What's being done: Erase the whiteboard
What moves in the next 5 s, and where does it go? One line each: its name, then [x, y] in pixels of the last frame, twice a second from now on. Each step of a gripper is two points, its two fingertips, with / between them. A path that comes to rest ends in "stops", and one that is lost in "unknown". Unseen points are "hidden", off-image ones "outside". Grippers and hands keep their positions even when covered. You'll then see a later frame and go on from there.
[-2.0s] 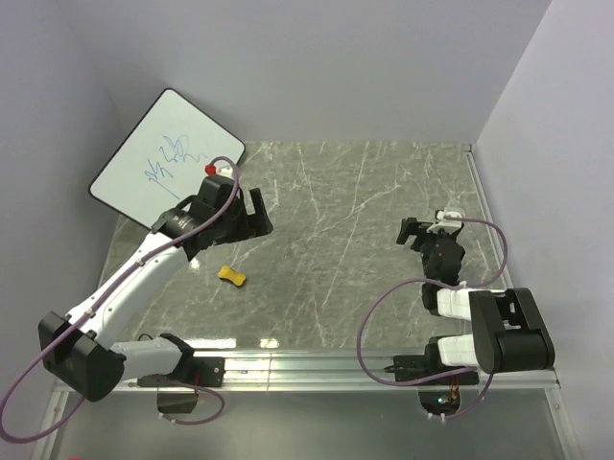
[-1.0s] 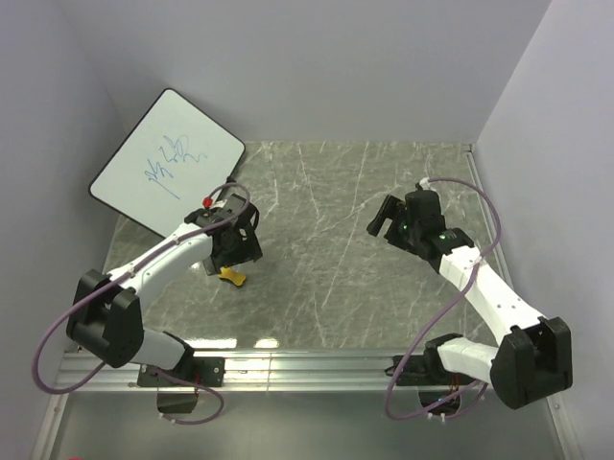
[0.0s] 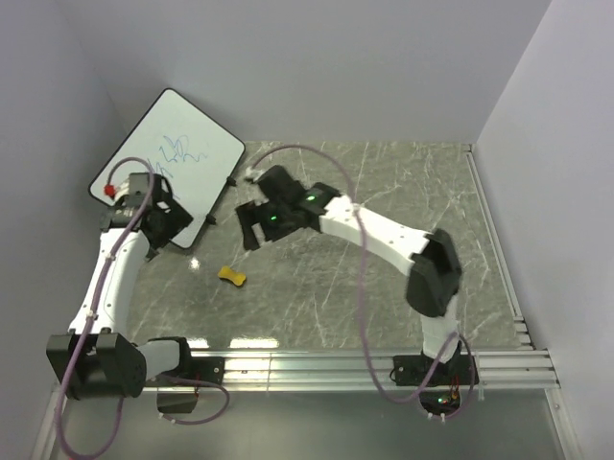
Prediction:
black-framed whiteboard: [171, 169] [171, 169] [171, 169] [171, 169] [171, 169] [171, 169] [171, 169] [171, 168] [173, 159] [182, 153] [194, 154]
yellow bone-shaped eraser: [232, 277] [232, 277] [232, 277] [233, 277] [244, 278] [294, 292] [303, 294] [307, 296] [312, 292] [345, 272] [359, 275]
robot's left gripper: [156, 251]/[184, 225] [148, 259]/[175, 231] [158, 264]/[184, 237] [158, 267]/[183, 240] [149, 269]/[174, 241] [134, 250]/[158, 223] [125, 242]/[143, 215] [143, 225]/[153, 205] [160, 197]/[161, 196] [175, 193]/[176, 192] [194, 191]/[196, 190]
robot's right gripper: [246, 247]/[272, 235] [230, 275]/[254, 259] [220, 278]/[243, 263] [223, 281]/[242, 268] [237, 277]/[245, 272] [293, 293]/[301, 288] [300, 296]/[308, 291] [305, 298]/[313, 292] [308, 293]/[316, 288] [343, 272]/[352, 269] [353, 272]/[362, 270]

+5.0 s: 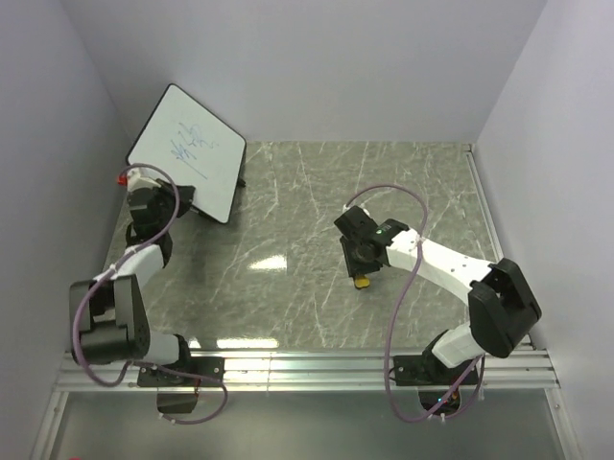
black-framed whiteboard: [191, 152] [248, 185] [220, 177] [177, 177] [163, 162] [160, 178] [155, 166] [215, 177] [222, 180] [186, 172] [141, 178]
wire stand with black feet: [210, 189] hidden hidden hidden [182, 194] [182, 192] [180, 182] [182, 174] hidden hidden [182, 172]
robot's left gripper: [192, 190]/[193, 189] [236, 223]/[237, 223] [208, 209]/[209, 209] [173, 203]/[175, 202] [157, 186]/[159, 185] [156, 208]/[158, 207] [155, 195]/[157, 194] [207, 203]/[209, 203] [218, 220]/[220, 219] [173, 202]/[175, 201] [141, 216]/[144, 215]
robot's right gripper: [353, 273]/[362, 271] [350, 269]/[360, 267] [348, 260]/[358, 259] [350, 258]/[360, 257] [351, 259]/[361, 258] [352, 261]/[361, 260] [353, 267]/[362, 266] [356, 271]/[366, 270] [354, 273]/[363, 271] [353, 271]/[362, 269] [349, 269]/[358, 267]

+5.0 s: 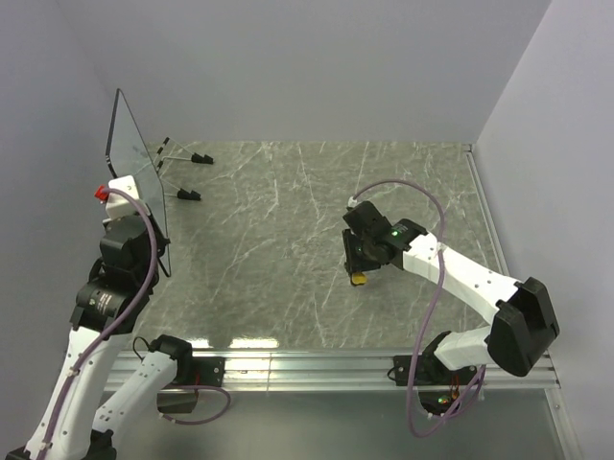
black-framed whiteboard: [138, 178] [158, 168] [155, 167] [144, 176] [148, 186] [178, 194] [255, 197] [290, 203] [239, 186] [227, 176] [238, 156]
yellow bone-shaped eraser: [356, 272] [352, 270] [353, 272] [354, 272] [353, 272] [351, 272] [353, 274] [353, 273] [349, 253] stops
wire stand with black feet: [182, 172] [182, 172] [182, 172] [180, 174] [183, 178] [203, 189] [274, 206] hidden [263, 204] [252, 206] [252, 206]
robot's left gripper: [142, 216]/[144, 216] [153, 204]/[155, 204] [151, 201]/[153, 200] [147, 206]/[149, 205] [154, 232]/[156, 231] [177, 229]/[178, 229] [236, 231]/[238, 230] [264, 234]/[266, 234] [220, 218]/[222, 217] [205, 211]/[207, 211] [220, 181]/[222, 181]
robot's right gripper: [348, 268]/[358, 267] [345, 267]/[354, 265] [346, 269]/[355, 267] [347, 269]/[356, 267] [345, 269]/[354, 267] [345, 270]/[354, 268] [345, 271]/[354, 269] [346, 270]/[355, 268] [341, 246]/[351, 245] [341, 248]/[350, 246] [343, 251]/[352, 250]

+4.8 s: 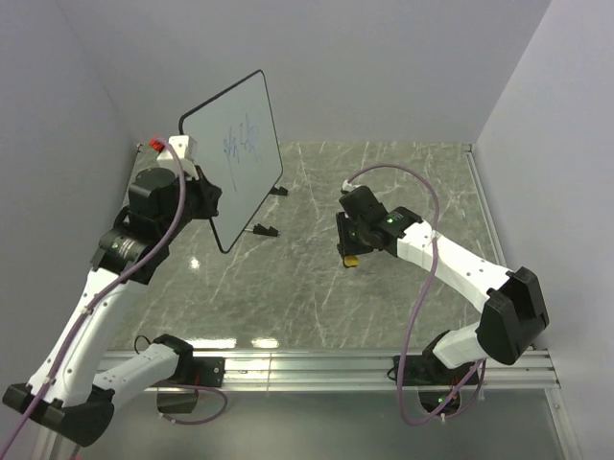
black-framed whiteboard: [235, 154] [243, 160] [229, 181] [226, 189] [227, 174] [229, 165] [225, 168] [219, 180] [223, 184] [233, 190] [230, 195]
yellow bone-shaped eraser: [348, 254] [352, 261] [347, 257] [325, 233] [322, 231] [328, 239] [336, 243] [336, 250] [328, 253] [301, 214] [290, 205]
robot's left gripper: [215, 187]/[217, 187] [230, 190]/[231, 190] [217, 224]/[219, 224] [225, 229]/[226, 229] [229, 208]/[231, 207] [238, 203]/[239, 202] [241, 204]/[243, 203] [238, 220]/[239, 219] [241, 225]/[242, 224] [249, 240]/[250, 239] [248, 248]/[250, 247]
robot's right gripper: [341, 250]/[351, 248] [345, 255]/[355, 254] [343, 256]/[353, 254] [317, 226]/[326, 225] [313, 226]/[322, 225] [321, 238]/[330, 238] [331, 240]/[340, 241] [331, 249]/[339, 250] [327, 257]/[335, 260] [293, 194]/[300, 196] [281, 203]/[287, 205]

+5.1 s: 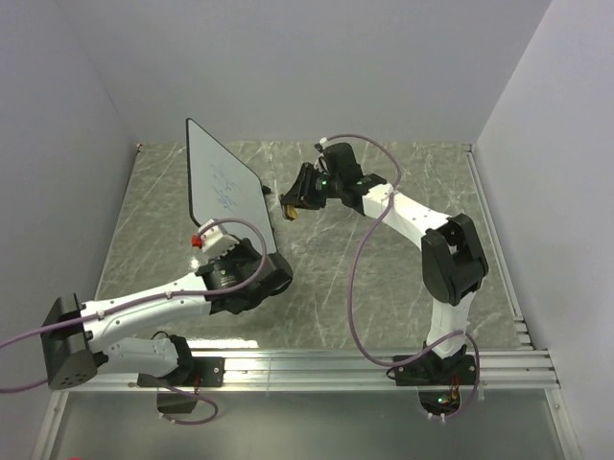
black-framed whiteboard: [228, 196] [237, 190] [239, 198] [270, 221] [300, 228] stops
yellow bone-shaped eraser: [289, 207] [298, 196] [277, 187] [244, 204] [270, 221] [283, 228] [285, 236] [294, 225] [282, 213] [317, 194] [278, 197]
wire stand with black feet: [247, 209] [247, 209] [256, 211] [304, 224] [331, 240] stops
robot's left gripper: [243, 246]/[245, 245] [256, 236]/[257, 235] [245, 247]/[247, 246] [268, 275]/[270, 274] [282, 278]/[283, 278] stops
robot's right gripper: [283, 201]/[289, 204] [294, 193]/[300, 196] [277, 178]/[282, 182] [223, 207]/[228, 209] [280, 217]/[287, 219] [263, 225]/[272, 225] [288, 226]/[297, 228] [281, 213]/[290, 215] [282, 211]/[290, 213] [319, 186]/[327, 190] [267, 197]/[276, 199]

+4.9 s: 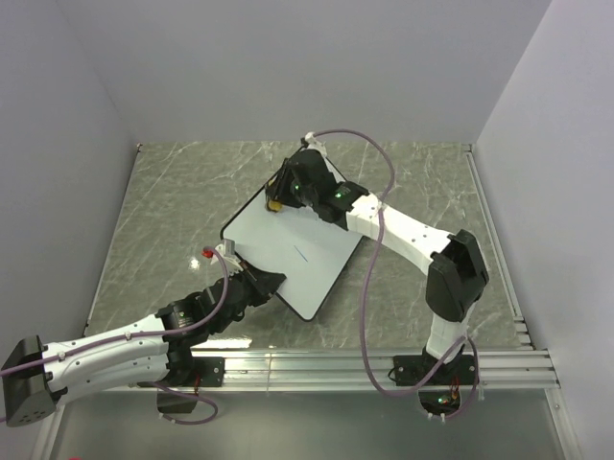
yellow bone-shaped eraser: [273, 197] [307, 194] [320, 190] [287, 188] [304, 212] [335, 231] [334, 220] [324, 218] [339, 218] [317, 211] [345, 222]
robot's right gripper: [268, 193]/[276, 195] [308, 191]/[315, 194] [320, 187]/[327, 191] [267, 180]/[275, 184] [312, 221]/[319, 225] [339, 223]/[346, 228] [334, 216]/[341, 221] [298, 204]/[306, 209] [347, 218]/[354, 223] [312, 205]/[318, 210] [342, 215]/[349, 220]

